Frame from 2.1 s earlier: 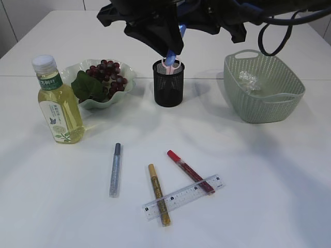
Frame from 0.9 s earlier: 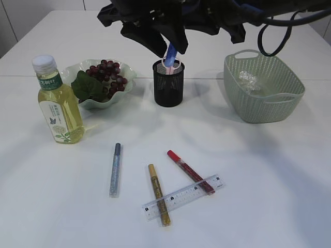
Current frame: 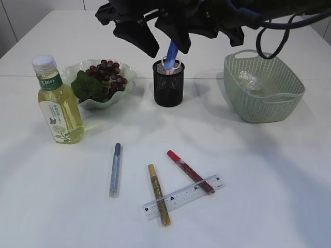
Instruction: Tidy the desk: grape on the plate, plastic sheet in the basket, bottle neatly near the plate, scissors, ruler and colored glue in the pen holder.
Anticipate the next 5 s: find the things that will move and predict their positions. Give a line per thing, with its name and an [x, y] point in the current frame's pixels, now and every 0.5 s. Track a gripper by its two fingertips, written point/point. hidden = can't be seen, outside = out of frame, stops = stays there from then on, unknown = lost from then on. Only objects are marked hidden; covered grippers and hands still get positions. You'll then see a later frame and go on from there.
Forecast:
blue scissors: [177, 37] [179, 38] [183, 38] [187, 38] [190, 35] [199, 30] [195, 15] [183, 11] [173, 13] [172, 30] [171, 40]
robot's left gripper: [160, 51]/[187, 46] [157, 50]/[190, 47] [157, 50]/[189, 47] [148, 48]/[178, 49] [119, 37]/[148, 46] [96, 23]/[126, 30] [97, 8]/[127, 14] outside/[123, 3] outside outside outside
robot's right gripper: [169, 22]/[172, 26] [169, 22]/[172, 26] [174, 23]/[177, 26] [178, 24]/[182, 27] [182, 21]/[185, 23] [189, 14]/[193, 15] [183, 1]/[186, 1] outside [163, 6]/[166, 5] [162, 29]/[165, 28] [162, 29]/[165, 29]

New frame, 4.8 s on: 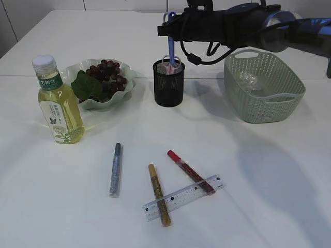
blue scissors: [171, 40] [171, 42] [170, 66] [170, 80] [170, 80] [170, 80] [170, 80] [170, 80] [170, 80] hidden hidden
robot's left gripper: outside outside outside outside outside outside outside outside [135, 72]/[164, 84] [163, 144]/[189, 166] [169, 172]/[189, 197]
robot's right gripper: [162, 29]/[165, 29] [162, 29]/[165, 29] [153, 32]/[164, 30] [144, 25]/[156, 21] [186, 47]/[198, 44] [231, 60]/[247, 58] [244, 40]/[262, 39] [285, 73]/[307, 71] [311, 93]/outside [316, 86]/outside [319, 86]/outside

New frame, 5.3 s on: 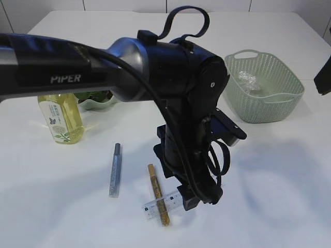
clear plastic ruler: [184, 197] [184, 197] [184, 197] [184, 197] [184, 197] [184, 197] [184, 197] [184, 197] [184, 197] [184, 196] [187, 191]
robot's left gripper: [172, 176]/[190, 203] [173, 174]/[190, 201] [172, 184]/[187, 210] [173, 184]/[188, 210] [174, 183]/[189, 210] [174, 186]/[189, 212] [175, 188]/[187, 209] [177, 190]/[186, 206] [178, 192]/[185, 205] [177, 191]/[185, 204] [182, 188]/[190, 201]

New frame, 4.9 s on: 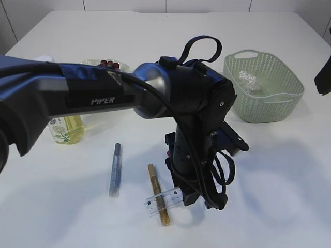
clear plastic ruler: [186, 193] [191, 187] [192, 159] [196, 96] [200, 45] [192, 29] [180, 25] [168, 17] [157, 9] [149, 4] hidden
robot's left gripper: [181, 186]/[189, 199] [188, 190]/[198, 202] [183, 168]/[194, 175] [193, 90]/[205, 94] [200, 36]/[212, 40] [184, 27]/[194, 32] [180, 33]/[190, 37] [171, 21]/[182, 25] [162, 4]/[175, 7] outside outside
robot's right gripper: [319, 86]/outside [324, 86]/outside [325, 87]/outside outside outside outside outside stops

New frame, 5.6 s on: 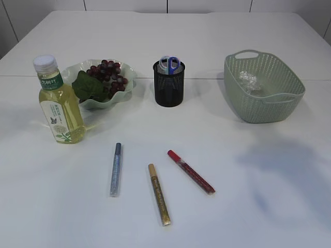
clear plastic ruler: hidden hidden [114, 4] [136, 20] [148, 15] [157, 7] [166, 8] [168, 21] [165, 30] [167, 31] [169, 35]
robot's left gripper: outside outside outside [139, 12]/[153, 14] [141, 1]/[155, 3] outside outside [164, 15]/[176, 16] [166, 30]/[177, 31] [168, 36]/[178, 37] [168, 36]/[178, 37]

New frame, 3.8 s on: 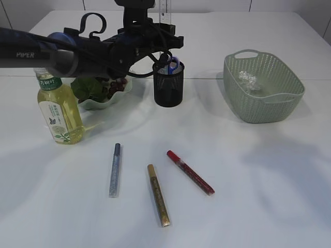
clear plastic ruler: [165, 29] [167, 30] [168, 31] [168, 62] [168, 73] stops
robot's left gripper: [164, 28]/[175, 29] [167, 34]/[178, 35] [168, 35]/[178, 36] [166, 36]/[180, 38] [165, 35]/[181, 36] [160, 19]/[177, 22] [135, 28]/[154, 31] [108, 68]/[130, 67] [98, 103]/[118, 103] [97, 136]/[117, 136] [105, 151]/[125, 151]
robot's right gripper: outside outside outside outside outside outside outside outside [324, 102]/outside [317, 107]/outside [315, 108]/outside

